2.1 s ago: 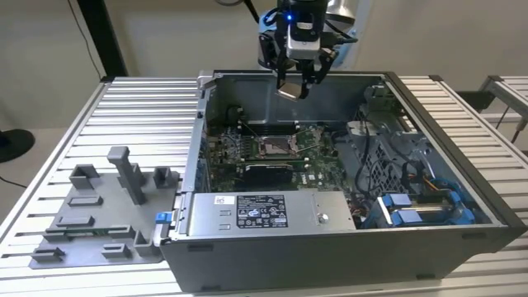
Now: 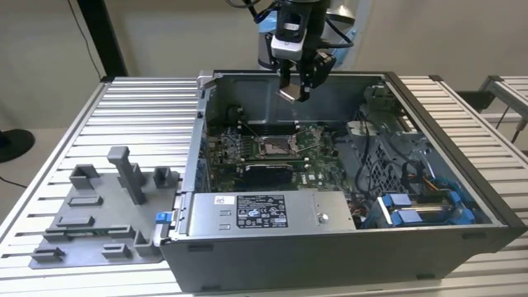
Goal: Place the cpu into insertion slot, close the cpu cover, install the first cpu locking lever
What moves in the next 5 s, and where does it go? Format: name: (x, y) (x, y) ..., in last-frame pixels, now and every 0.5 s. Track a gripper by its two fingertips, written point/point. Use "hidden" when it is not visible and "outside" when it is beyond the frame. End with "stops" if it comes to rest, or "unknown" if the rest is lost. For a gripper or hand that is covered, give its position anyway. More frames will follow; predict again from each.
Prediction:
gripper: (294, 94)/(294, 94) (294, 95)/(294, 95) (295, 96)/(295, 96) (295, 97)/(295, 97) (295, 97)/(295, 97) (295, 98)/(295, 98) (295, 101)/(295, 101) (295, 103)/(295, 103) (294, 104)/(294, 104) stops

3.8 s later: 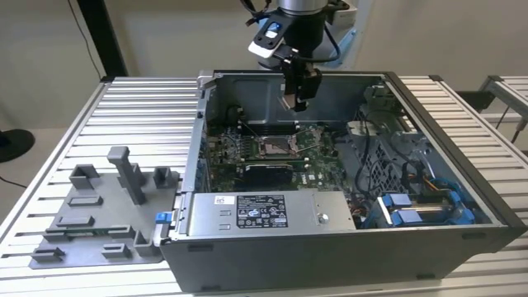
square CPU chip: (292, 101) (292, 102) (292, 103) (291, 104) (291, 105) (289, 104) (287, 104) (286, 107) (285, 110) (285, 113) (285, 116)
gripper: (295, 103)/(295, 103) (293, 104)/(293, 104) (291, 104)/(291, 104) (291, 106)/(291, 106) (289, 107)/(289, 107) (286, 105)/(286, 105) (286, 105)/(286, 105) (285, 108)/(285, 108) (284, 112)/(284, 112) (283, 115)/(283, 115) (283, 119)/(283, 119)

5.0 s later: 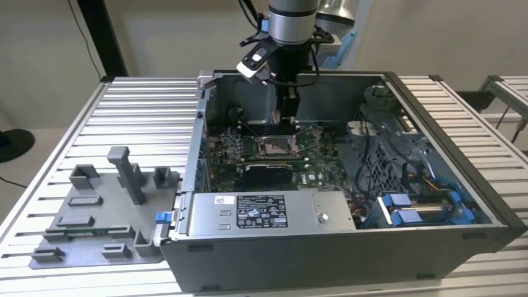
square CPU chip: (285, 116) (284, 120) (283, 124) (282, 127) (281, 130) (280, 134) (279, 137) (279, 140) (278, 142) stops
gripper: (283, 119)/(283, 119) (282, 122)/(282, 122) (281, 125)/(281, 125) (281, 128)/(281, 128) (280, 131)/(280, 131) (280, 134)/(280, 134) (280, 137)/(280, 137) (279, 140)/(279, 140) (278, 143)/(278, 143) stops

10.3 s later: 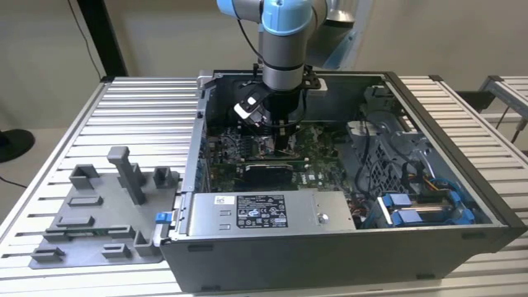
gripper: (278, 153)/(276, 139) (279, 156)/(276, 131) (280, 150)/(276, 125) (281, 144)/(277, 119) (282, 136)/(278, 111) (281, 130)/(279, 118) (279, 126)/(279, 126) (279, 126)/(279, 126) (285, 126)/(285, 126) (295, 126)/(295, 126) (305, 126)/(305, 126)

